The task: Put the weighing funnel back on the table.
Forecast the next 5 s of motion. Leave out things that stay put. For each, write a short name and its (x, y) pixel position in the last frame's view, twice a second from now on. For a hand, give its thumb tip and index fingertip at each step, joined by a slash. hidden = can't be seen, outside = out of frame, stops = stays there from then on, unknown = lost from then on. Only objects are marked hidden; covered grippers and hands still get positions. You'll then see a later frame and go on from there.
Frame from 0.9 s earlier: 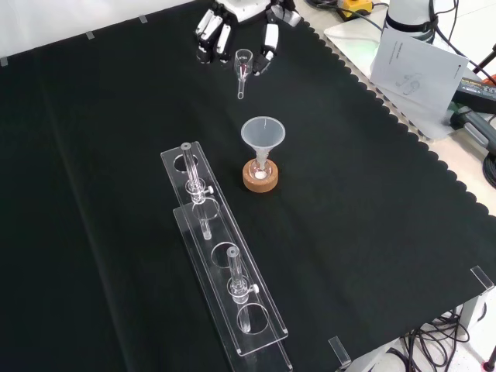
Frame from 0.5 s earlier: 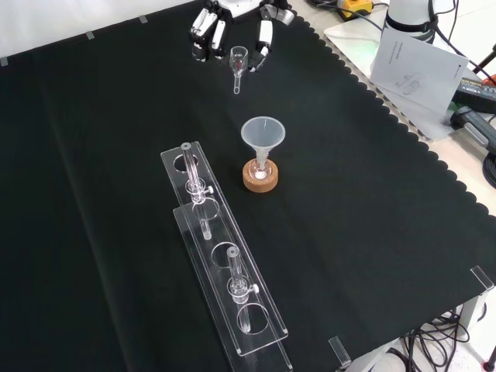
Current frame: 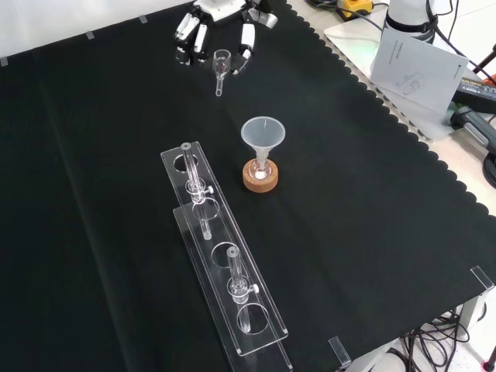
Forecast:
glass weighing funnel: (221, 70) (204, 74) (191, 96) (188, 118) (191, 132) (191, 142) (193, 148) (193, 151) (193, 153) (193, 158) (193, 162)
five-fingered robot hand: (233, 72)/(209, 64) (217, 77)/(192, 69) (203, 99)/(179, 93) (200, 119)/(177, 115) (202, 132)/(180, 131) (202, 142)/(179, 142) (203, 149)/(181, 149) (204, 152)/(181, 152) (204, 154)/(180, 154) (206, 155)/(173, 157) (209, 150)/(160, 157)

